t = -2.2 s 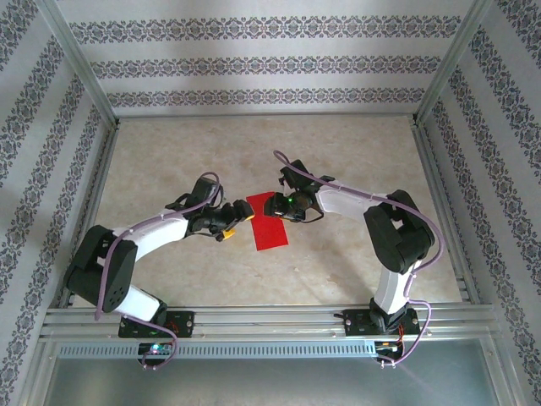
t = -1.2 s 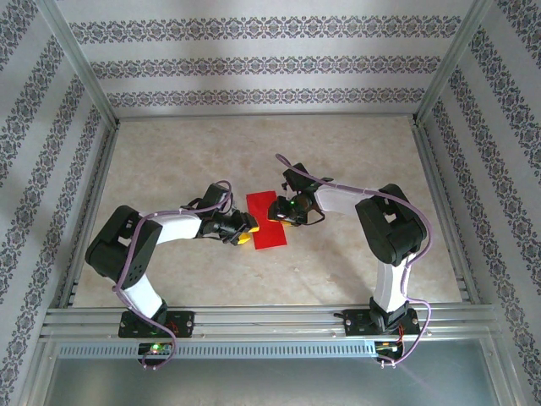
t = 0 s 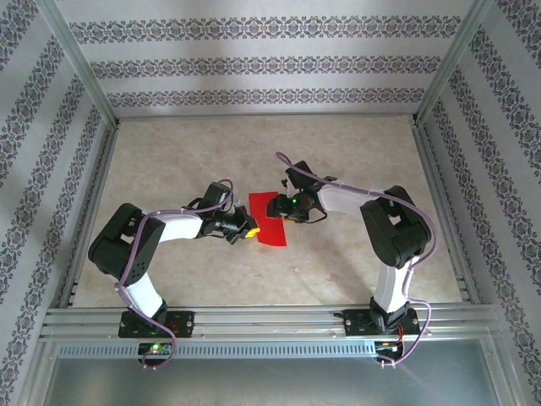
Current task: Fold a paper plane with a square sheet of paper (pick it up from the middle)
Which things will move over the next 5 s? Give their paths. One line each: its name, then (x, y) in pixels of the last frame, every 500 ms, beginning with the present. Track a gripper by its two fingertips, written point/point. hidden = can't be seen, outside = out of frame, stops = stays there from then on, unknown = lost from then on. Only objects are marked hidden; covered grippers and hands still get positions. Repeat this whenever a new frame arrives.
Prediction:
red paper sheet: (268, 218) (267, 216) (266, 214) (265, 213) (264, 215) (257, 221) (255, 224) stops
robot's left gripper: (259, 230)/(259, 230) (258, 227)/(258, 227) (259, 220)/(259, 220) (259, 222)/(259, 222) (257, 223)/(259, 221) (233, 208)/(240, 200) (249, 210)/(252, 207) (249, 217)/(250, 217) stops
robot's right gripper: (270, 215)/(284, 218) (271, 211)/(288, 202) (264, 237)/(272, 223) (260, 235)/(267, 222) (262, 229)/(263, 226) (258, 238)/(259, 236) (254, 242)/(255, 242) (255, 240)/(256, 239) (258, 234)/(258, 233) stops

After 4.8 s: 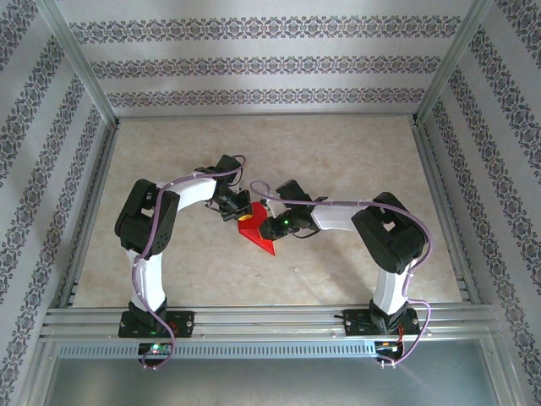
robot's left gripper: (250, 217)/(250, 217) (250, 217)/(251, 217) (250, 217)/(251, 217) (235, 209)/(239, 206) (244, 227)/(246, 225) (252, 230)/(253, 229) (251, 229)/(252, 229) (248, 233)/(249, 233) (249, 232)/(250, 231) (253, 232)/(254, 230) (252, 235)/(253, 234)

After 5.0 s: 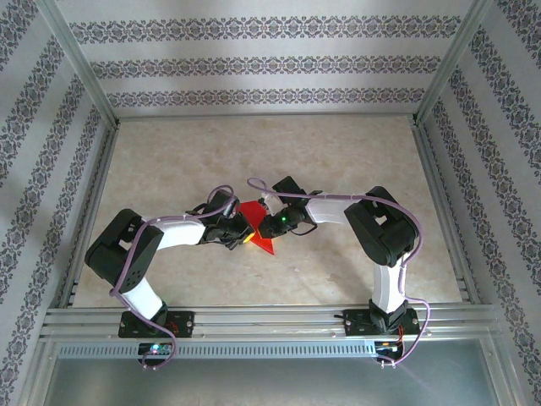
robot's left gripper: (252, 235)/(253, 234) (252, 235)/(252, 235) (253, 235)/(253, 235) (254, 235)/(254, 235) (254, 235)/(254, 235) (254, 235)/(254, 235) (254, 235)/(254, 235) (254, 235)/(254, 235) (254, 235)/(254, 235) (252, 234)/(254, 232) (229, 222)/(233, 220)
robot's right gripper: (261, 235)/(263, 234) (265, 227)/(271, 226) (265, 219)/(268, 219) (261, 240)/(262, 240) (264, 243)/(265, 243) (265, 244)/(266, 244) (269, 249)/(270, 248) (278, 255)/(279, 255) (270, 243)/(271, 243) stops

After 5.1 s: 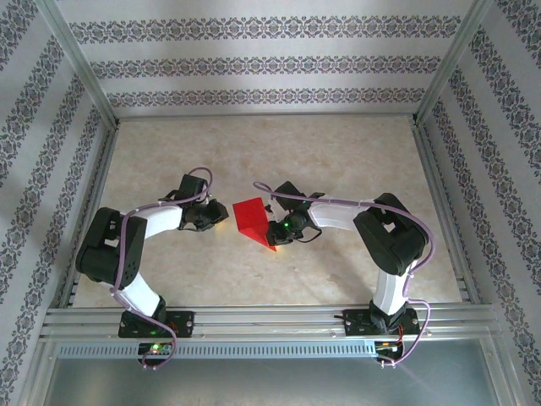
red paper sheet: (254, 221) (254, 217) (254, 217) (254, 217) (256, 213) (259, 211) (264, 211) stops
robot's left gripper: (223, 219)/(227, 217) (236, 212)/(241, 209) (256, 231)/(259, 230) (249, 230)/(251, 229) (250, 224)/(252, 223) (255, 219)/(257, 218) (258, 218)/(260, 218) (262, 218)/(263, 217) (263, 217)/(264, 217) (269, 224)/(271, 224) (269, 225)/(269, 225)
robot's right gripper: (271, 243)/(271, 243) (269, 224)/(271, 224) (273, 219)/(277, 218) (271, 223)/(274, 222) (264, 221)/(267, 221) (267, 224)/(269, 224) (266, 222)/(270, 223) (274, 221)/(276, 221) (276, 232)/(278, 232) stops

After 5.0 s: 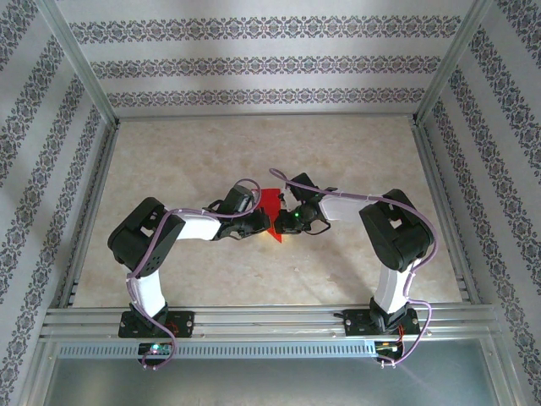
robot's left gripper: (269, 225)/(269, 225) (269, 225)/(269, 225) (269, 223)/(271, 222) (267, 225)/(270, 224) (255, 218)/(257, 217) (242, 210)/(247, 208) (249, 219)/(256, 213) (252, 221)/(258, 215) (254, 218)/(259, 213) (257, 216)/(260, 212) (262, 212)/(263, 212)
robot's right gripper: (277, 231)/(279, 231) (274, 230)/(276, 230) (275, 238)/(277, 238) (276, 238)/(278, 238) (277, 238)/(279, 238) (274, 228)/(278, 228) (273, 219)/(279, 220) (277, 219)/(283, 220) (278, 219)/(283, 220) (278, 219)/(283, 220) (277, 214)/(286, 215)

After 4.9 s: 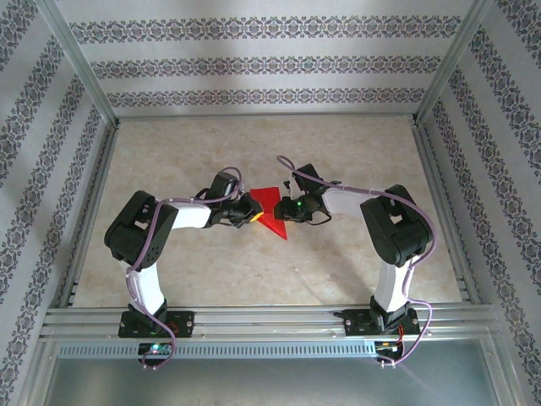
robot's left gripper: (262, 213)/(263, 212) (259, 211)/(260, 211) (261, 211)/(261, 210) (260, 211)/(261, 210) (259, 212)/(261, 210) (236, 198)/(242, 191) (254, 216)/(259, 211) (261, 217)/(265, 213) stops
robot's right gripper: (276, 216)/(284, 218) (284, 216)/(296, 212) (269, 228)/(279, 221) (273, 229)/(279, 224) (275, 228)/(277, 226) stops

